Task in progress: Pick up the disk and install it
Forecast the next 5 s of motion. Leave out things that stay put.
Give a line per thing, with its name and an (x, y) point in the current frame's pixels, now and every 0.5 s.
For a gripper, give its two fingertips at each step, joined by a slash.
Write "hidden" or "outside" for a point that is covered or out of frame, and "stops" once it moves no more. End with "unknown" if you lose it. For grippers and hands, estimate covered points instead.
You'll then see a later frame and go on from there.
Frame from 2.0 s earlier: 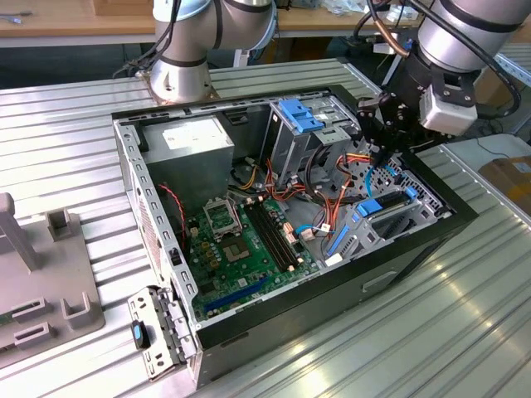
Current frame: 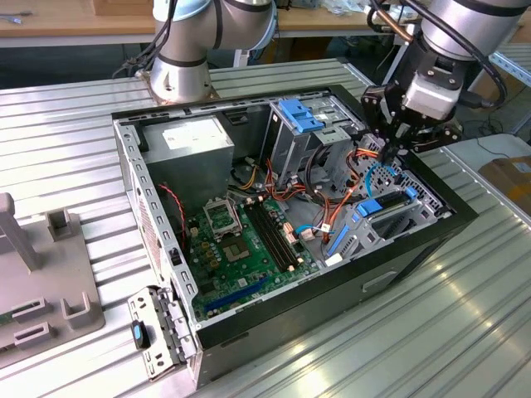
black SATA power connector: (383, 158) (384, 158) (385, 158) (386, 158) (387, 158) (388, 157) (389, 157) (390, 157) (391, 157) stops
black robot gripper: (382, 158)/(388, 162) (382, 159)/(389, 162) (383, 159)/(390, 162) (384, 159)/(391, 162) (385, 159)/(392, 161) (386, 158)/(393, 161) (387, 158)/(394, 161) (388, 158)/(395, 160) (389, 158)/(396, 160) stops

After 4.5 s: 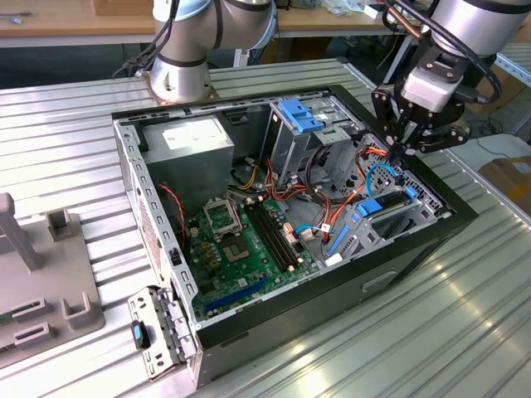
black SATA power connector: (392, 157) (395, 157) (398, 158) (401, 159) (404, 160) (404, 163) (403, 167) (399, 171) stops
black robot gripper: (390, 158)/(397, 160) (393, 158)/(400, 161) (396, 159)/(403, 162) (399, 160)/(406, 163) (402, 161)/(408, 164) (402, 164)/(409, 167) (400, 167)/(407, 171) (396, 172)/(403, 175) stops

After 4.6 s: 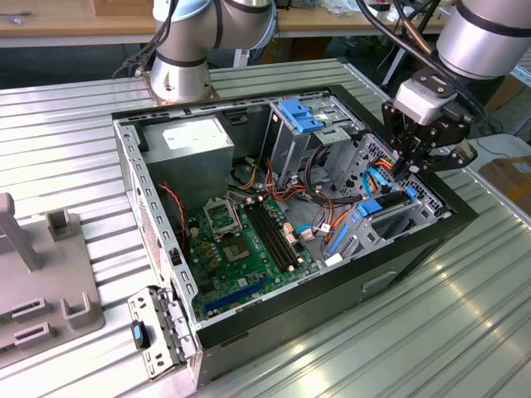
black SATA power connector: (397, 172) (397, 174) (397, 176) (397, 178) (397, 180) (397, 182) stops
black robot gripper: (394, 172)/(401, 176) (394, 175)/(400, 178) (393, 177)/(400, 181) (394, 179)/(400, 182) (394, 180)/(400, 184) (394, 182)/(400, 185) stops

